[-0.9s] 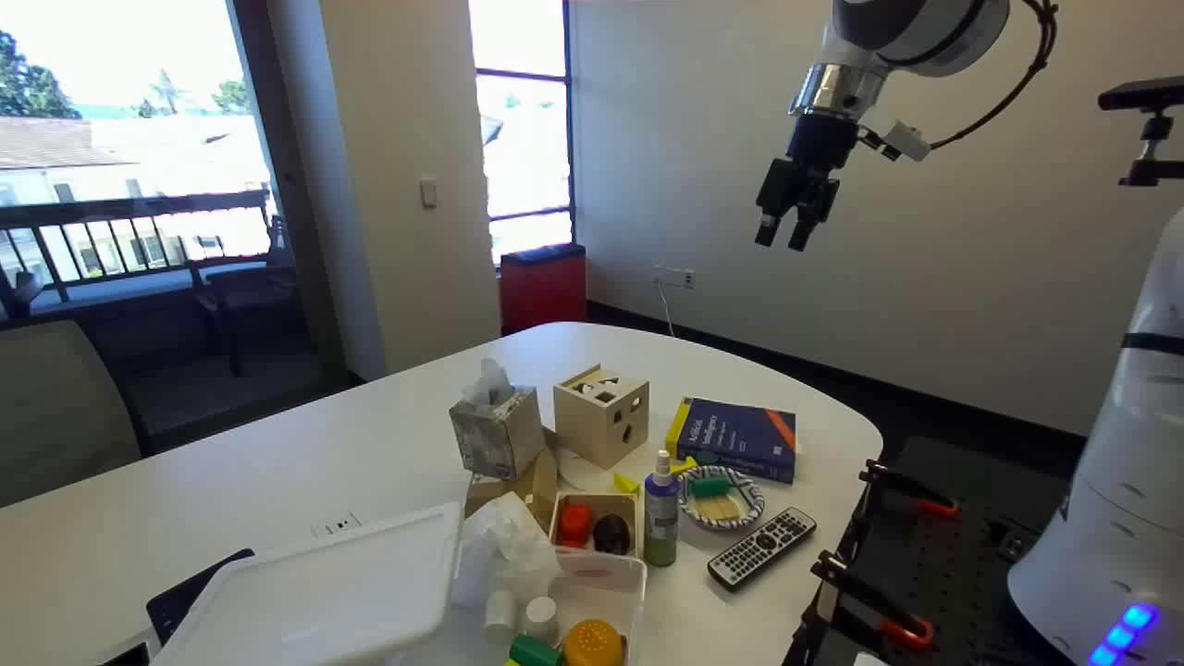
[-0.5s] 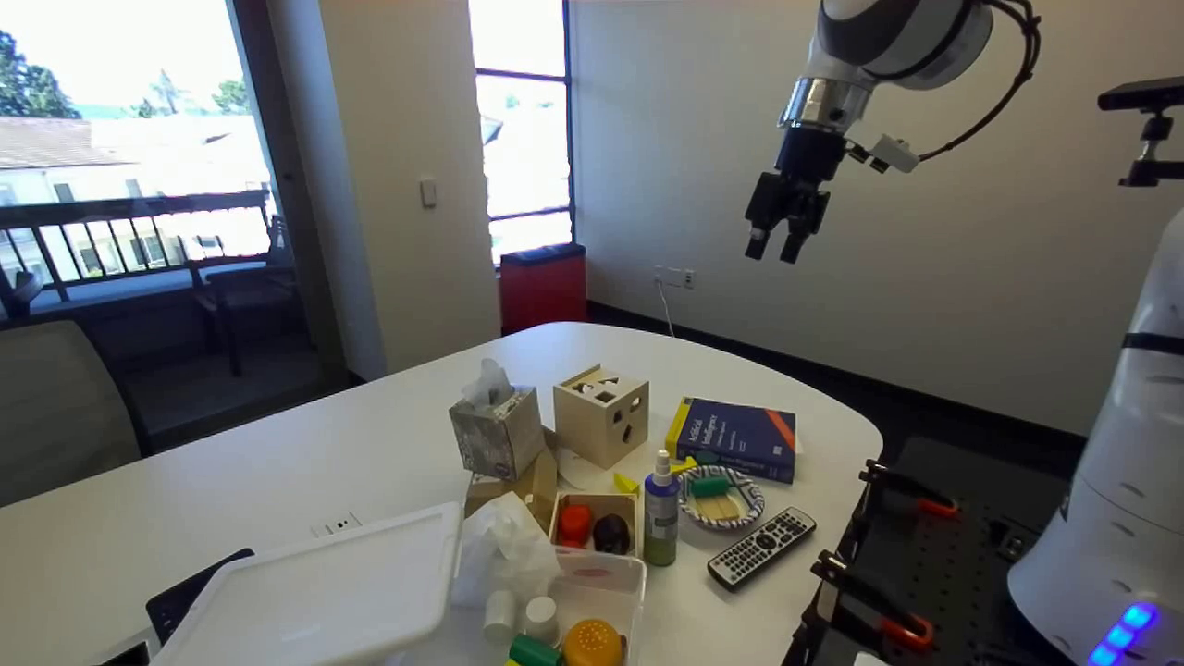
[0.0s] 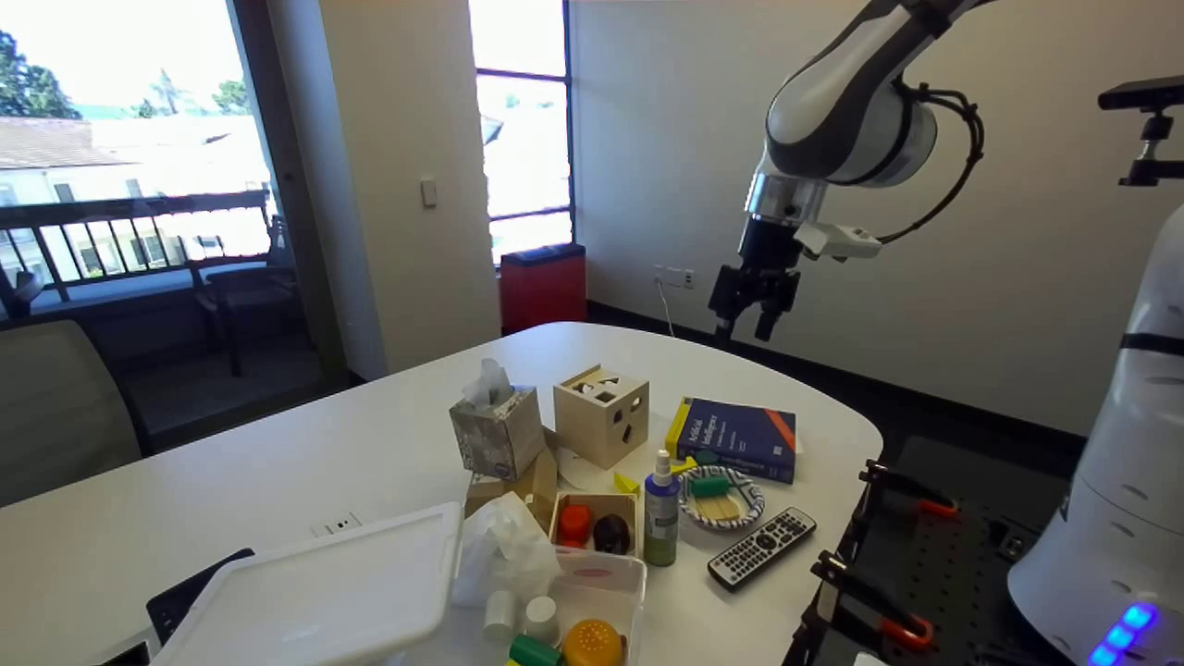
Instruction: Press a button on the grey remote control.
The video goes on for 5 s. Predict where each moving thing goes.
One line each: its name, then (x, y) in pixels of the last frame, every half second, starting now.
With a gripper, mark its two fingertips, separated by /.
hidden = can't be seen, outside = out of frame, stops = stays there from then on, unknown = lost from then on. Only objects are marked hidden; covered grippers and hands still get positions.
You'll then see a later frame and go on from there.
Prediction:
gripper: (758, 340)/(721, 345) (730, 410)/(710, 413) (720, 464)/(720, 464) (738, 499)/(737, 499) (754, 505)/(754, 505) (767, 514)/(767, 514) (770, 528)/(770, 528) (764, 537)/(764, 537) (762, 536)/(761, 536) stops

